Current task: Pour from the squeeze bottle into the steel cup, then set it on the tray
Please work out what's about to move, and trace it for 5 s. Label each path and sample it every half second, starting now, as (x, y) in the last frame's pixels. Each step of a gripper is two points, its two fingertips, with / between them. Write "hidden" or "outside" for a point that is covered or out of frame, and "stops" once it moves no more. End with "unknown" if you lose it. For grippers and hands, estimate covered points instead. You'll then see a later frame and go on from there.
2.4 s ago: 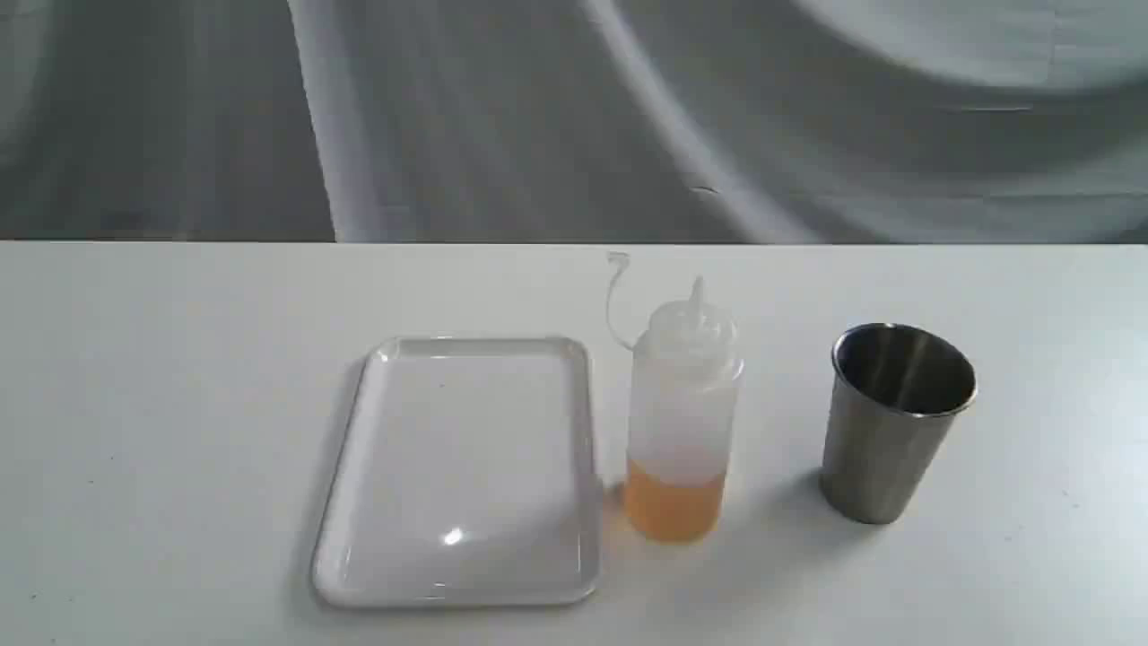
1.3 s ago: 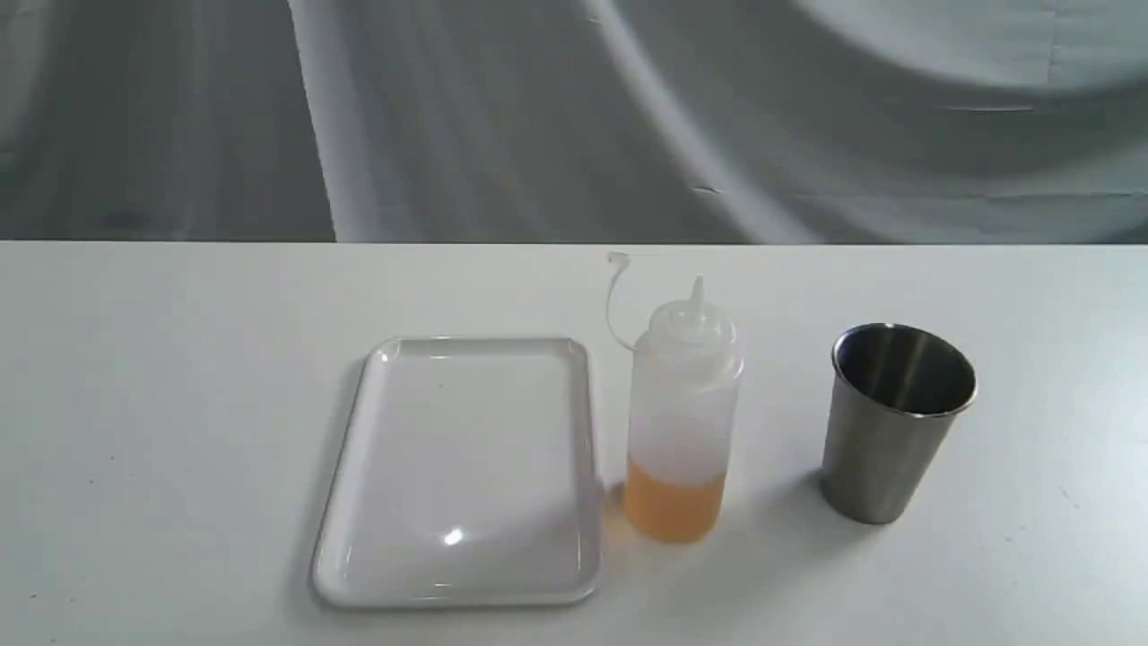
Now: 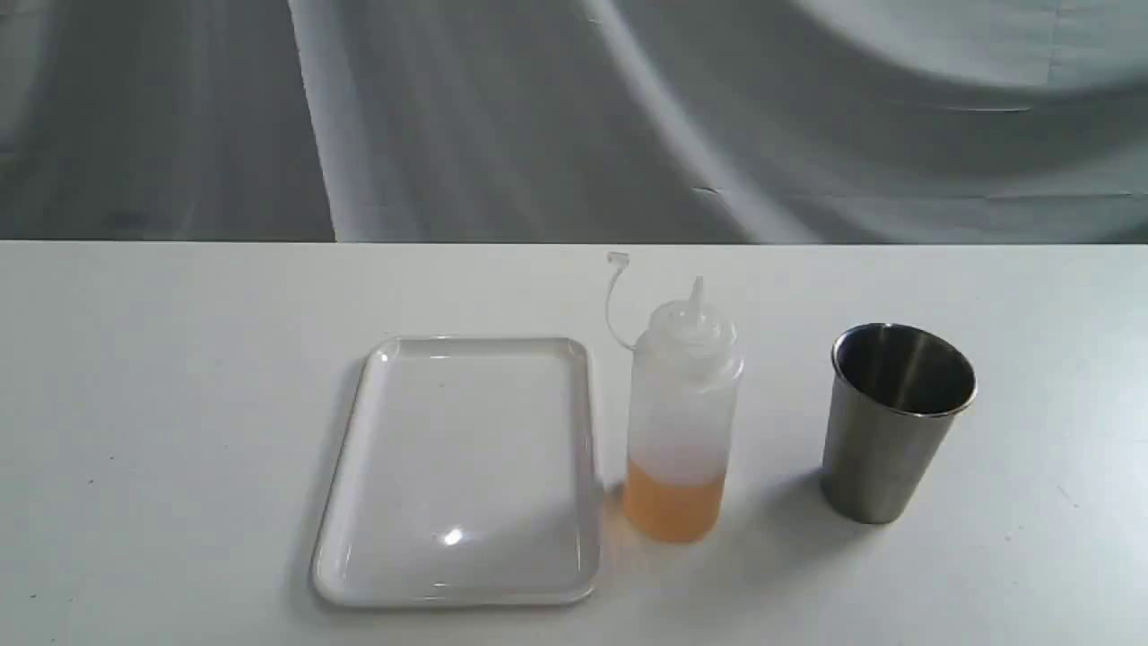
robot's right gripper: outside outside (741, 249)/(741, 249) (753, 446)/(753, 446) (731, 502)/(731, 502) (748, 502)/(748, 502) (672, 545)/(784, 487) (659, 528)/(778, 482) (649, 523)/(768, 490) (647, 501)/(765, 471) (638, 465)/(753, 440)

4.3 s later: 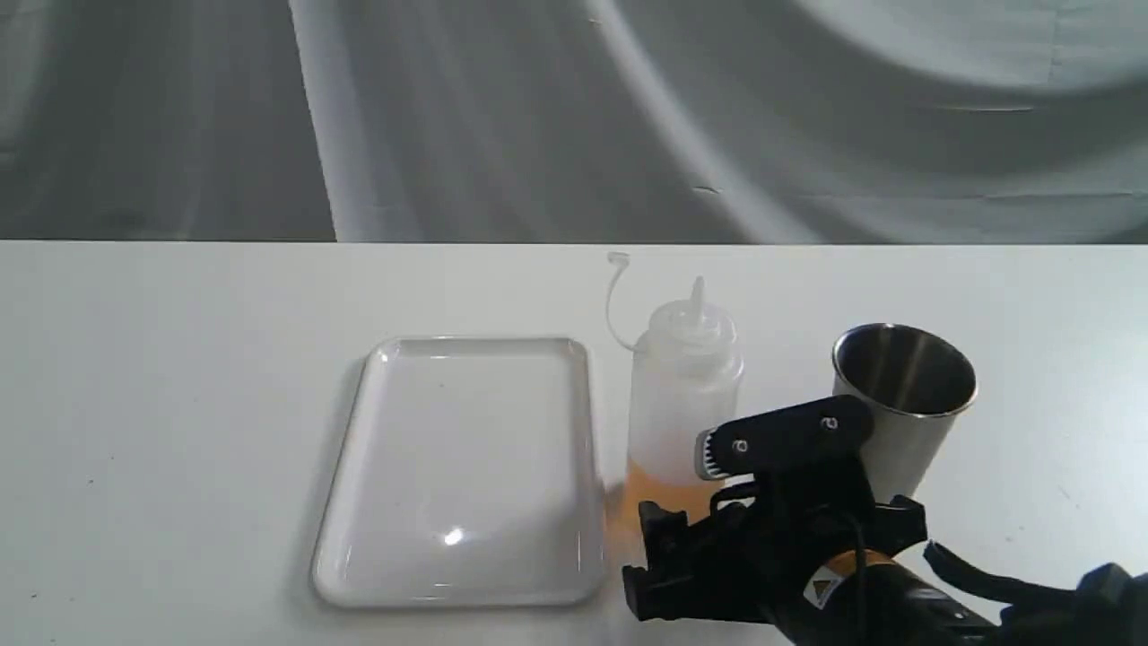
translucent squeeze bottle with amber liquid: (682, 422) (682, 422) (682, 422) (685, 383) (689, 335) (692, 287) (922, 217) (1121, 224) hidden (1141, 179) (1123, 231)
robot's right gripper: (652, 521)/(771, 488) (636, 466)/(753, 437) (616, 453)/(728, 429) (627, 453)/(721, 435) (615, 450)/(707, 431) (631, 340)/(731, 305) (843, 219)/(952, 199) (1130, 237)/outside outside outside outside

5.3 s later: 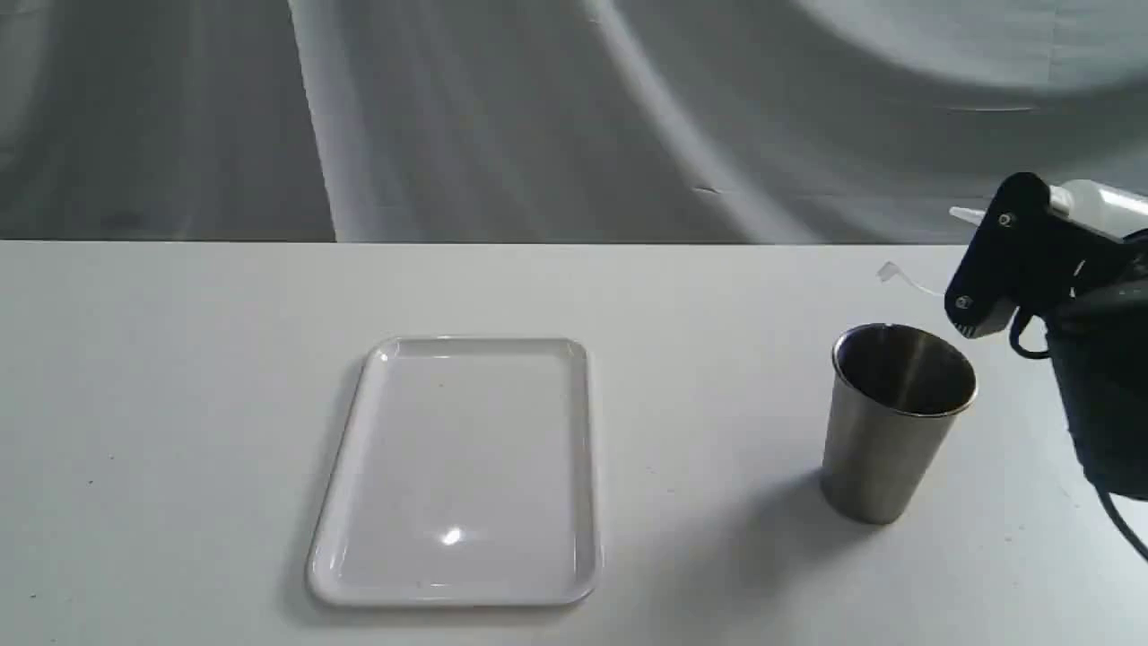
translucent squeeze bottle with amber liquid: (1112, 257) (1112, 298) (1098, 296) (1101, 302) (1101, 308) (1099, 312) (1097, 313) (1096, 281) (1093, 262) stops

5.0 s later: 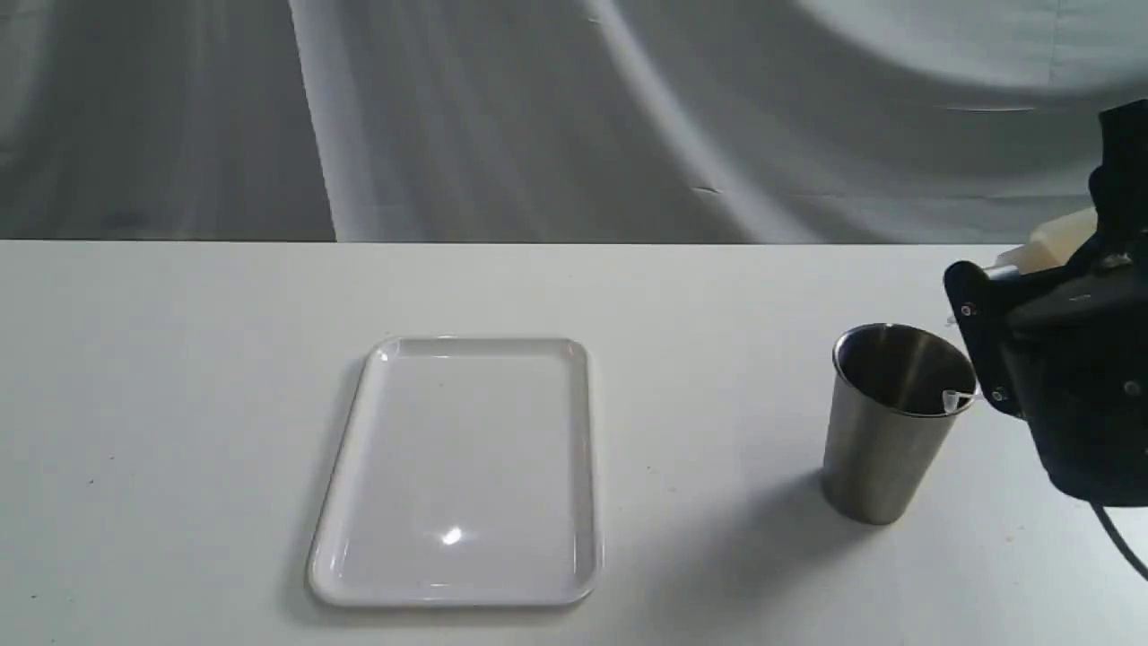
translucent squeeze bottle with amber liquid: (1089, 267) (1094, 271) (1112, 274) (1136, 285) hidden hidden (1146, 224) (984, 124) (753, 88) (540, 123) (473, 246)
robot's right gripper: outside outside outside outside outside outside outside (942, 128)/(1079, 148) (709, 62)/(826, 59) (474, 141)/(574, 121) (422, 287)/(510, 252)

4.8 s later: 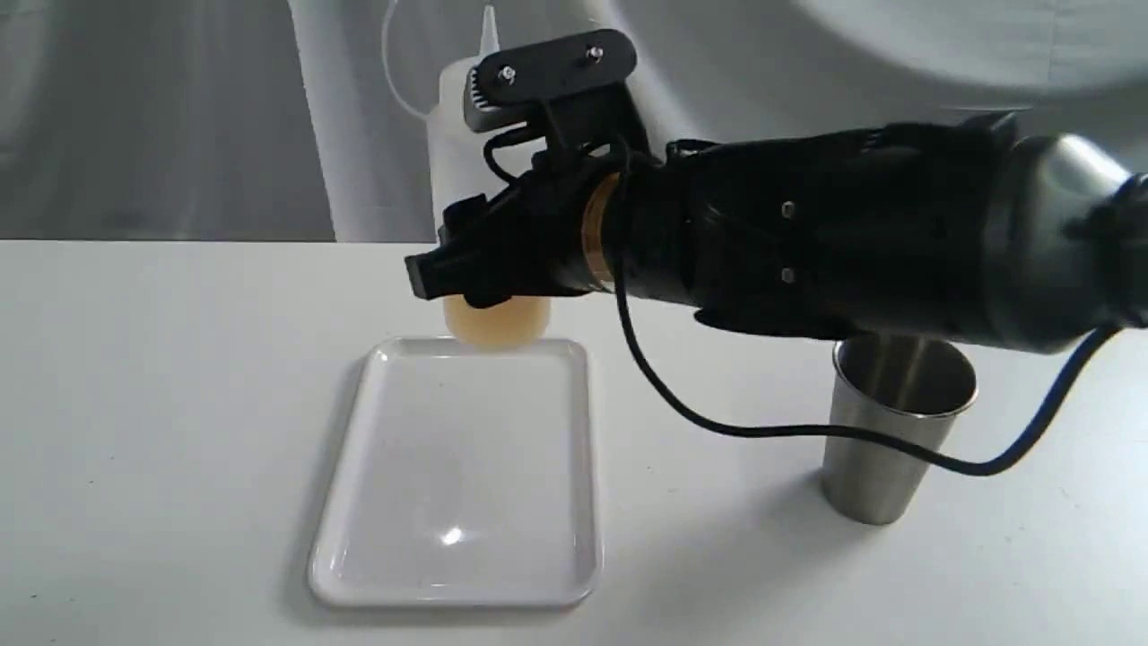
translucent squeeze bottle with amber liquid: (491, 201) (445, 314) (440, 338) (436, 362) (435, 389) (437, 401) (440, 409) (445, 414) stops
robot's right gripper: (442, 240)/(533, 210) (410, 348)/(489, 304) (410, 396)/(486, 352) (405, 403)/(482, 361) (406, 431)/(482, 387) (410, 439)/(485, 393) (411, 445)/(485, 398) (388, 457)/(495, 388) (367, 436)/(487, 360) (441, 488)/(576, 384) (635, 622)/(693, 532)

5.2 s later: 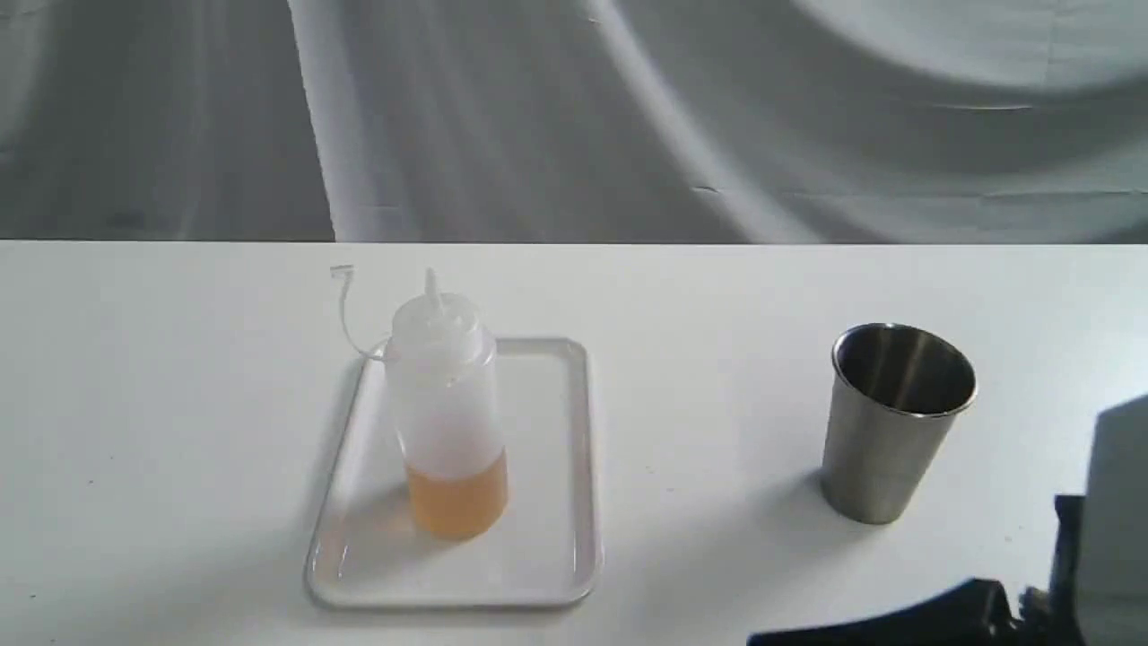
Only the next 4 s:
robot's right gripper: outside (753, 604)/(753, 604) (1105, 438)/(1105, 438) outside outside outside stops

